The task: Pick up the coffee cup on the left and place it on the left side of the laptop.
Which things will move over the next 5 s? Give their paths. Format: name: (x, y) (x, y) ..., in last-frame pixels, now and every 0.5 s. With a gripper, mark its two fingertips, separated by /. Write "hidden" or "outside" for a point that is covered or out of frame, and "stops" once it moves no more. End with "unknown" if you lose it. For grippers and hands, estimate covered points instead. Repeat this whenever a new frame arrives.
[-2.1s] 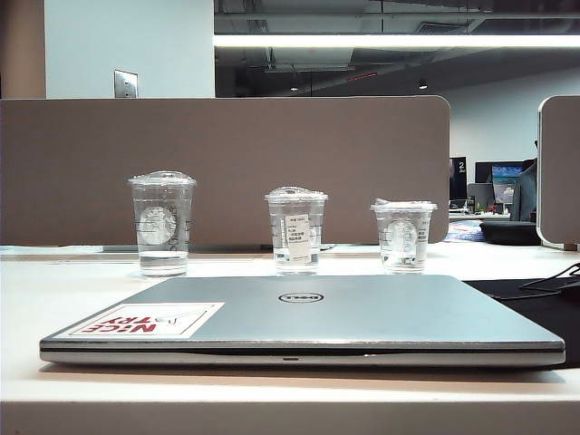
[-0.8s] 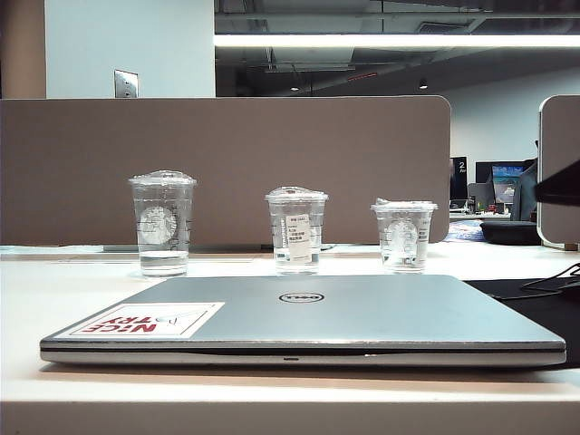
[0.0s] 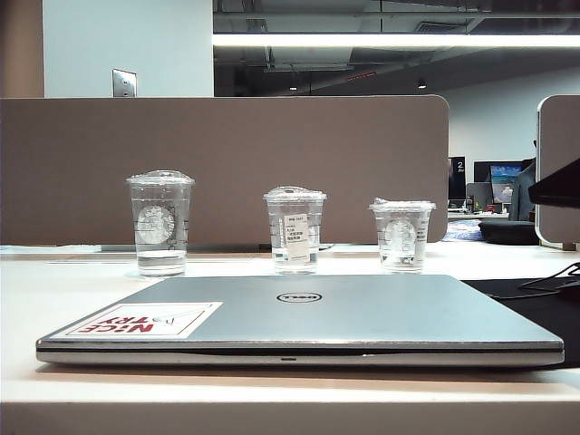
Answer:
tall clear lidded coffee cup: (163, 223) (163, 223) (163, 223) (163, 223) (165, 222) (167, 221) (163, 220) (138, 198) (95, 164) (60, 208) (46, 226)
robot's left gripper: outside (10, 181)/(58, 185) (107, 236)/(138, 240) (122, 260)/(159, 265) (142, 258)/(179, 266) (157, 257)/(195, 262) (163, 257)/(191, 261) (142, 223)/(170, 226) (96, 205)/(125, 207) (54, 264)/(89, 265) (36, 285)/(74, 287)

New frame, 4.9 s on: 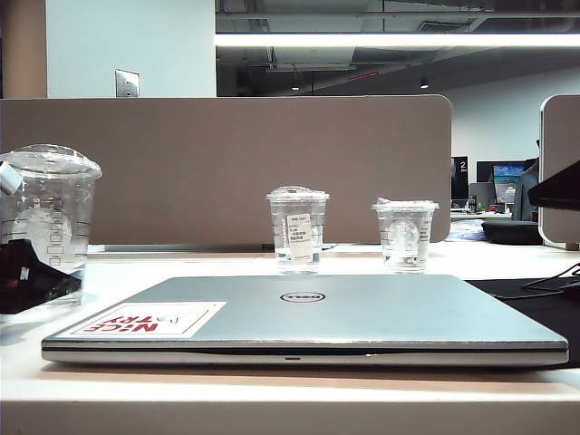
robot's left gripper: (39, 285)/(75, 286) (25, 288)/(73, 290) (24, 296)/(75, 297) outside/(14, 257) outside outside outside outside outside outside outside
robot's right gripper: (533, 199)/(533, 199) (533, 199)/(533, 199) (532, 199)/(532, 199) (532, 199)/(532, 199) outside outside outside stops

